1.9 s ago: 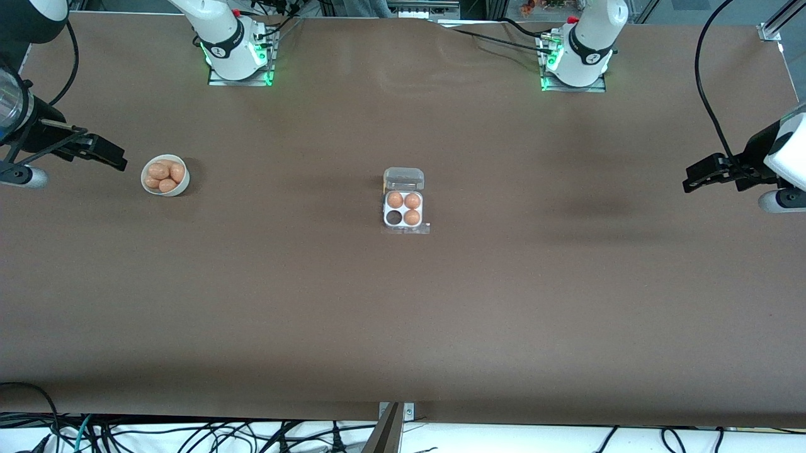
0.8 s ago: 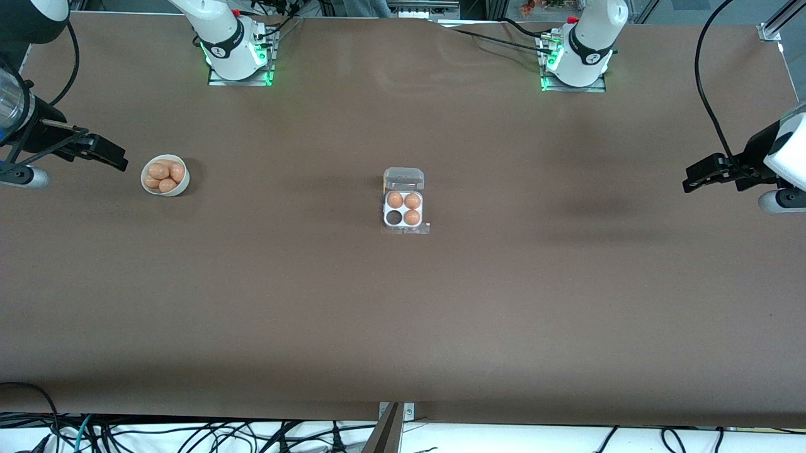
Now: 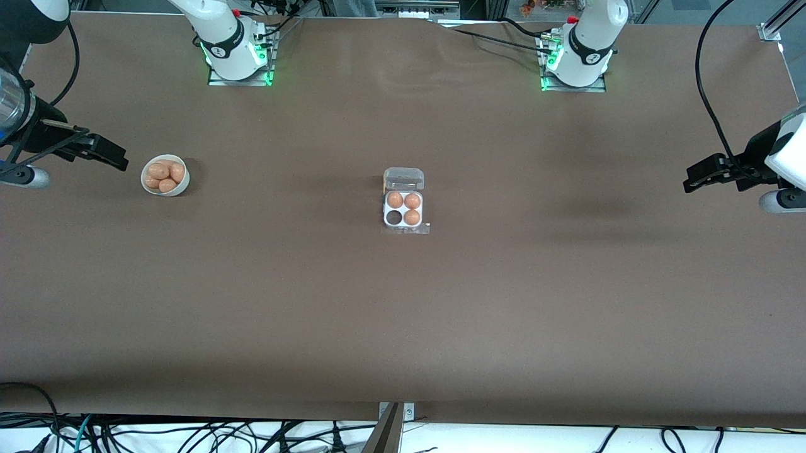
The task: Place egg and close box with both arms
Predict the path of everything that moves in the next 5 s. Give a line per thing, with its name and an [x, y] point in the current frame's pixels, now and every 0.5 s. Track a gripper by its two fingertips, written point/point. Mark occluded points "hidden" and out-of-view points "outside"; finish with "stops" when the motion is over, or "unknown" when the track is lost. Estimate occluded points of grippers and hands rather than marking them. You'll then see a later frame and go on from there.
robot's right gripper: [76, 157]/[123, 166] [76, 157]/[123, 166] [88, 166]/[134, 174] [116, 177]/[157, 185] [112, 181]/[148, 186] [128, 175]/[162, 176] [135, 172]/[167, 172] [140, 172]/[171, 173] [145, 171]/[171, 171] [151, 170]/[171, 170] [154, 169]/[169, 169]

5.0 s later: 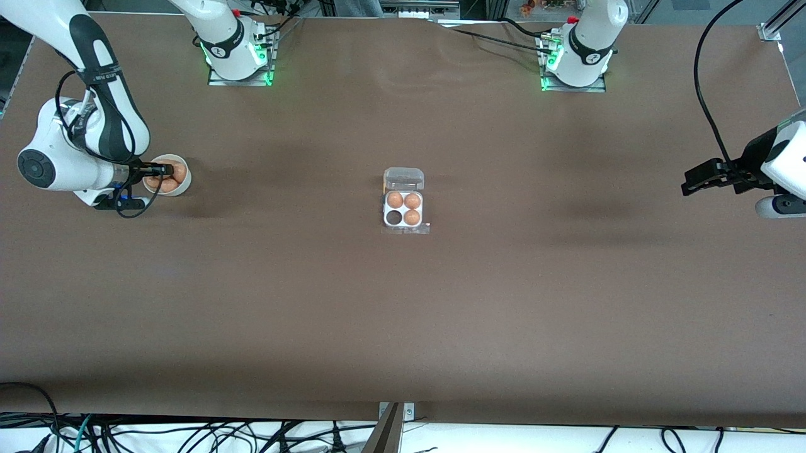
brown egg: [161, 170] [160, 176] [159, 180] hidden hidden [395, 213] stops
robot's left gripper: [685, 191]/[734, 188] [685, 191]/[734, 188] [685, 191]/[734, 188] [685, 191]/[734, 188] [686, 191]/[734, 188] [686, 191]/[734, 188] [686, 191]/[734, 188] [686, 191]/[734, 188] [685, 191]/[733, 189] [681, 192]/[729, 190] [634, 183]/[675, 186]
robot's right gripper: [154, 169]/[169, 169] [145, 170]/[162, 170] [162, 183]/[180, 184] [238, 197]/[255, 200] [317, 201]/[334, 207] [371, 207]/[387, 213] [383, 204]/[398, 210] [384, 203]/[399, 209] [380, 204]/[405, 214] [372, 212]/[402, 225] [326, 233]/[357, 250]

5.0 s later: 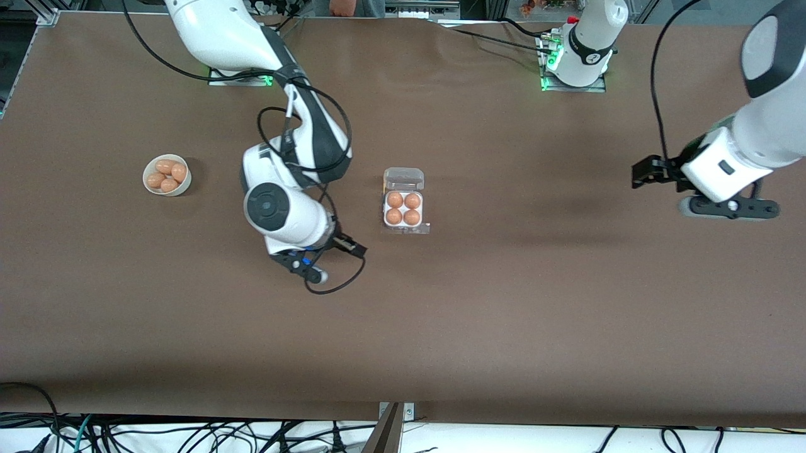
clear plastic egg box lid: [403, 179] [403, 179] [403, 179] [403, 179] [403, 179] [403, 179] [403, 179] [403, 184] [403, 193] [403, 202] [403, 208]
robot's left gripper: [635, 183]/[676, 186] [590, 162]/[600, 163] [519, 143]/[522, 143] [471, 134]/[473, 134] [435, 137]/[437, 137] [418, 147]/[419, 147] [409, 153]/[410, 153] [407, 165]/[409, 165] [414, 190]/[416, 190] [475, 203]/[483, 200] [569, 222]/[581, 218]
robot's right gripper: [327, 232]/[358, 249] [257, 247]/[292, 260] [132, 233]/[177, 237] [78, 161]/[126, 167] [76, 156]/[123, 164] stops

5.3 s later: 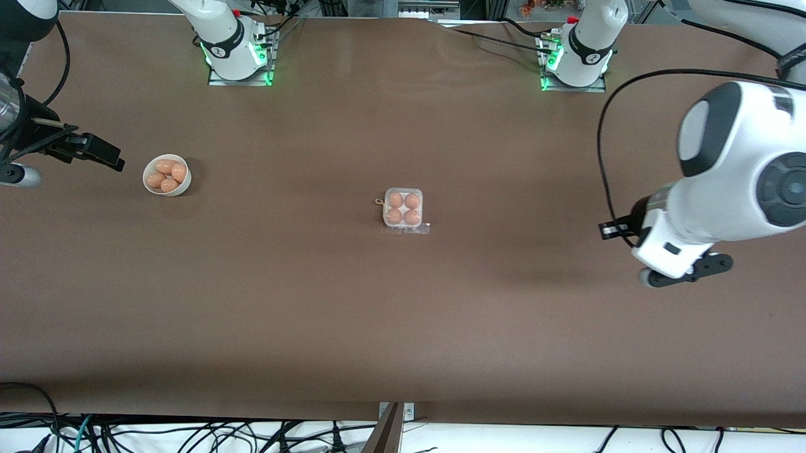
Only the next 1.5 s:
robot's left gripper: [608, 231]/[622, 227] [668, 226]/[691, 224] [684, 201]/[716, 199] [683, 182]/[732, 179]

